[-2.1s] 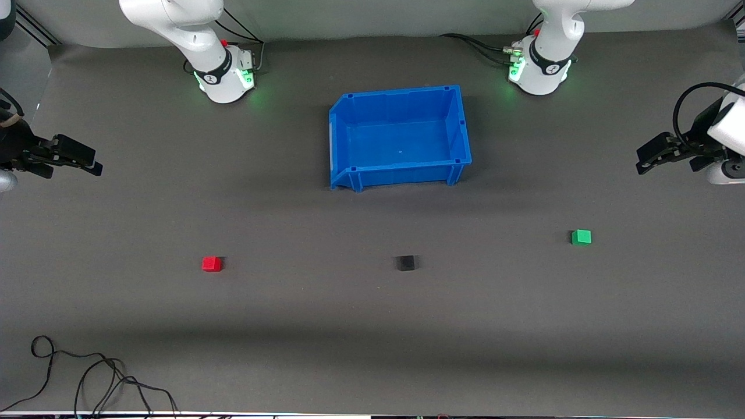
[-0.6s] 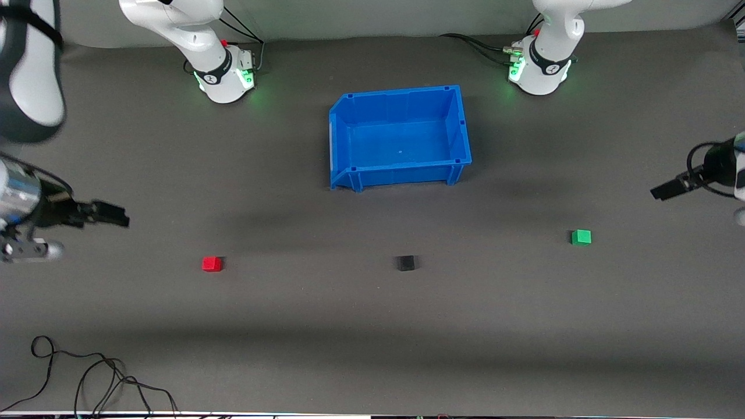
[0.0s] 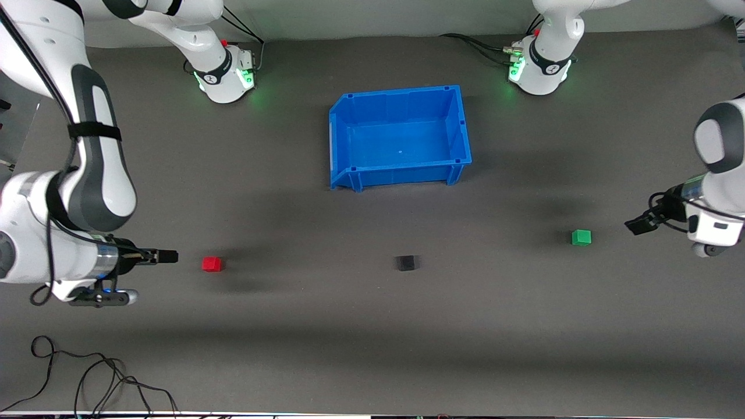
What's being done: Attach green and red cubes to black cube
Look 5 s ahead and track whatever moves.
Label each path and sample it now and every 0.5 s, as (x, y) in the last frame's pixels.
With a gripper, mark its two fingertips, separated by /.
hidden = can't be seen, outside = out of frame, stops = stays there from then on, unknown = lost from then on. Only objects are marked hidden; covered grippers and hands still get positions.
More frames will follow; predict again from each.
red cube: (212, 264) (212, 264) (212, 264) (212, 264) (212, 264) (212, 264) (212, 264) (213, 264) (224, 270) (245, 280) (280, 280)
green cube: (581, 237) (581, 237) (581, 237) (581, 237) (581, 237) (579, 238) (577, 239) (576, 240) (575, 240) (577, 242) (528, 251)
robot's left gripper: (629, 226)/(658, 205) (600, 239)/(620, 223) (593, 254)/(604, 232) (595, 255)/(600, 231) (599, 255)/(600, 232) (588, 255)/(589, 233) (584, 250)/(585, 238) (584, 252)/(586, 230) (582, 252)/(583, 226) (579, 248)/(579, 236) (551, 266)/(548, 252)
robot's right gripper: (142, 258)/(176, 258) (165, 270)/(197, 270) (180, 276)/(210, 276) (190, 277)/(219, 277) (193, 273)/(221, 273) (198, 271)/(223, 272) (202, 270)/(222, 271) (207, 271)/(219, 271) (218, 272)/(228, 278) (242, 279)/(247, 290) (270, 277)/(274, 290)

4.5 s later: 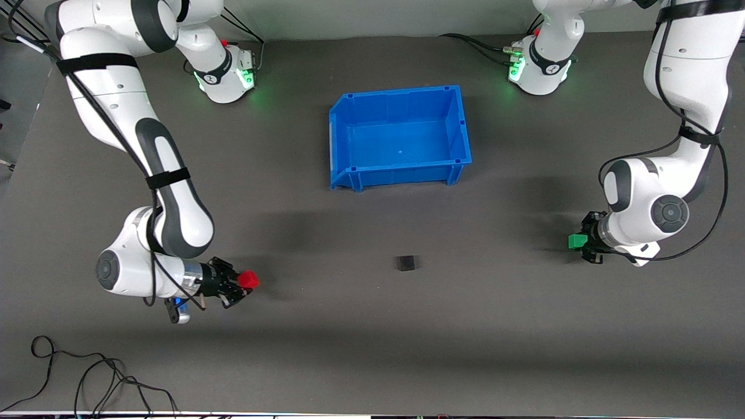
red cube: (247, 280) (283, 280) (319, 279) (352, 272) (373, 266) (377, 265) (382, 263) (388, 258) (389, 260) stops
green cube: (577, 242) (523, 252) (469, 262) (436, 267) (422, 267) stops
robot's left gripper: (580, 249)/(580, 236) (541, 268)/(538, 254) (465, 269)/(462, 257) (439, 278)/(435, 266) (426, 273)/(423, 260) stops
robot's right gripper: (245, 279)/(250, 291) (272, 277)/(276, 290) (313, 278)/(316, 291) (355, 268)/(356, 281) (373, 260)/(374, 273) (373, 262)/(374, 275) (377, 260)/(378, 272) (382, 256)/(384, 268) (384, 257)/(386, 269) stops

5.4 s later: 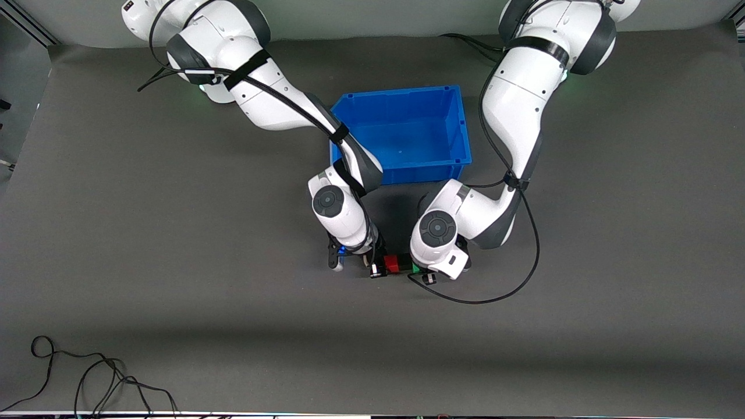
robot's left gripper: (424, 272)/(421, 259) (421, 267)/(419, 254) (414, 270)/(410, 245) (438, 267)/(434, 234) (484, 243)/(495, 208) (547, 210)/(573, 182) (601, 180)/(642, 173) (617, 154)/(665, 155) (636, 162)/(688, 164) (648, 194)/(698, 193) (639, 196)/(684, 195)
robot's right gripper: (387, 261)/(387, 273) (387, 261)/(388, 274) (388, 258)/(389, 285) (385, 261)/(386, 289) (334, 250)/(338, 286) (233, 199)/(259, 228) (115, 179)/(156, 184) (77, 184)/(116, 188) (74, 197)/(115, 200) (77, 202)/(120, 204) (59, 196)/(102, 198)

